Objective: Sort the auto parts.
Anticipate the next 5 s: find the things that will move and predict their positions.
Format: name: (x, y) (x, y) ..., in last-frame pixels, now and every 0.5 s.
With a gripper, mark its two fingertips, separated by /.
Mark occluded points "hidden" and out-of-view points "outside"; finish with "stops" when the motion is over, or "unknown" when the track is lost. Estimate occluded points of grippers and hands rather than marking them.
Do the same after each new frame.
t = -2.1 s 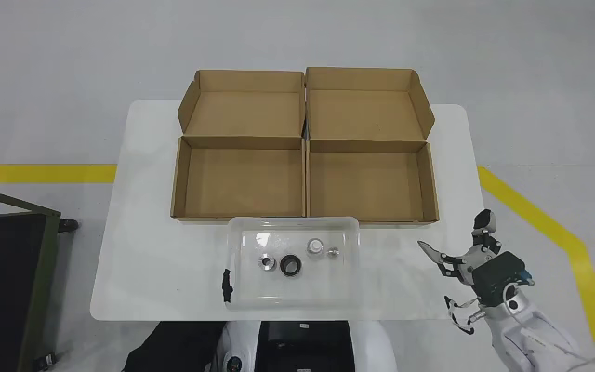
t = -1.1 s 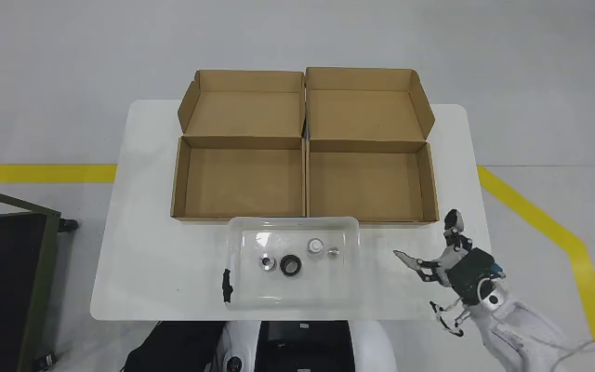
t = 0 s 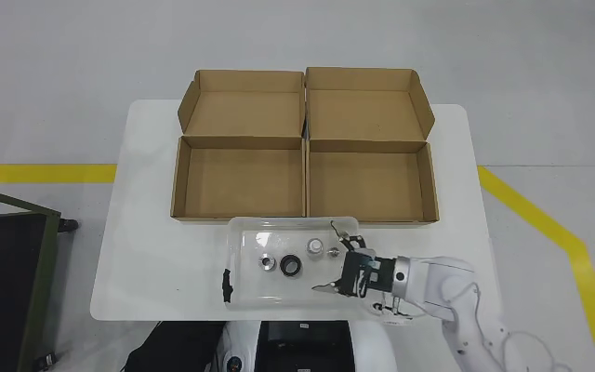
white spray bottle: (315, 248) (315, 248) (315, 248) (314, 248) (310, 244) (305, 224) (324, 182) (344, 166) (358, 167) (356, 172) (337, 179)
robot's right gripper: (313, 292)/(328, 225) (309, 290)/(318, 226) (308, 268)/(313, 232) (306, 256)/(309, 238) (305, 259)/(307, 239) (298, 234)/(304, 211) (315, 198)/(323, 170) (364, 169)/(373, 139) (382, 178)/(391, 145) (350, 189)/(359, 161) (330, 187)/(339, 167)

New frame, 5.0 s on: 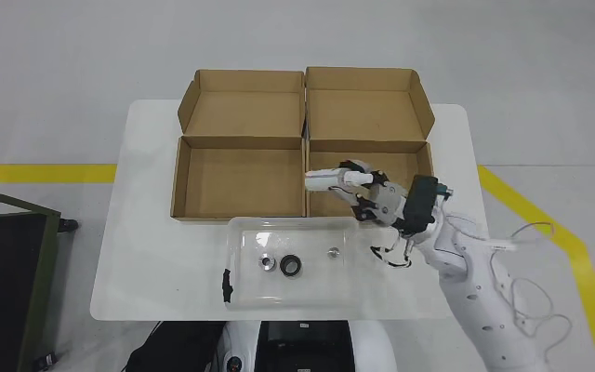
robot's right gripper: (330, 187)/(339, 167) (325, 194)/(333, 177) (329, 188)/(337, 173) (327, 183)/(334, 169) (326, 185)/(333, 171) (321, 194)/(343, 155) (313, 222)/(337, 159) (310, 286)/(317, 215) (324, 286)/(323, 228) (329, 280)/(325, 231) (331, 267)/(328, 235)

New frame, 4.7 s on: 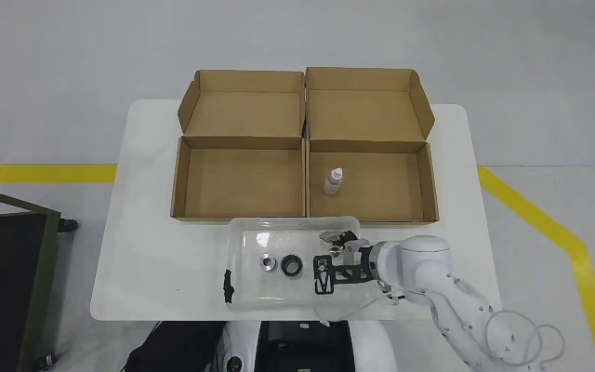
robot's right gripper: (330, 272)/(327, 231) (331, 266)/(327, 238) (327, 253)/(327, 252) (316, 259)/(313, 247) (323, 283)/(314, 227) (324, 290)/(318, 225) (321, 297)/(315, 231) (322, 297)/(323, 230) (329, 296)/(328, 230) (332, 293)/(332, 239) (332, 296)/(330, 246)

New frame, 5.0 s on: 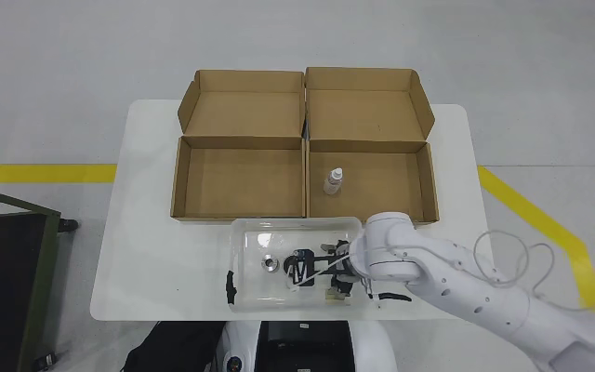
robot's right gripper: (332, 296)/(330, 246) (329, 298)/(329, 246) (331, 304)/(331, 246) (329, 295)/(331, 237) (334, 306)/(333, 248) (334, 293)/(336, 240) (335, 300)/(336, 252) (338, 297)/(341, 253) (338, 294)/(340, 264) (336, 285)/(337, 269) (334, 280)/(335, 268)

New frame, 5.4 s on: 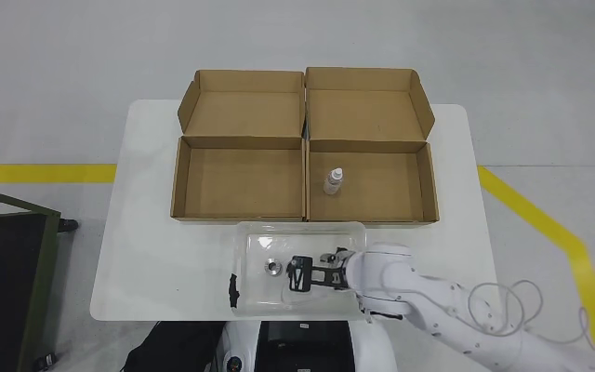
small metal fitting: (327, 260) (329, 263) (332, 265) (335, 268) (324, 259) (314, 244) (312, 219) (329, 203) (329, 209) (324, 219) (327, 219)
robot's right gripper: (328, 271)/(329, 261) (329, 277)/(330, 261) (334, 284)/(336, 265) (335, 280)/(336, 271) (323, 270)/(324, 260) (309, 253)/(311, 241) (305, 229)/(308, 216) (320, 209)/(322, 193) (328, 227)/(330, 207) (317, 229)/(318, 213) (323, 230)/(324, 217)

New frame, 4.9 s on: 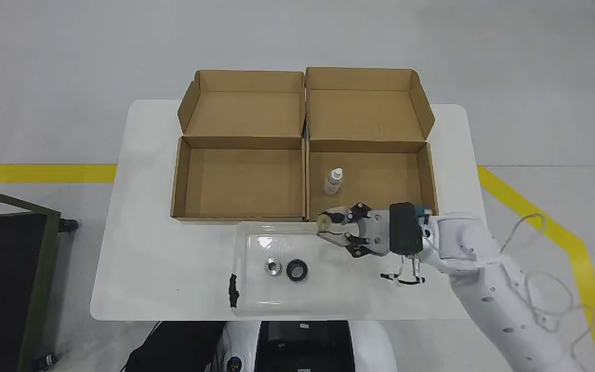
small metal fitting: (324, 222) (341, 205) (364, 194) (366, 194) (357, 206) (355, 215) stops
robot's right gripper: (318, 232)/(319, 218) (336, 212)/(339, 202) (357, 198)/(362, 190) (358, 198)/(363, 190) (352, 199)/(363, 181) (338, 221)/(350, 193) (303, 278)/(309, 241) (294, 293)/(298, 246) (291, 294)/(294, 247) (289, 288)/(290, 257) (286, 282)/(287, 254)

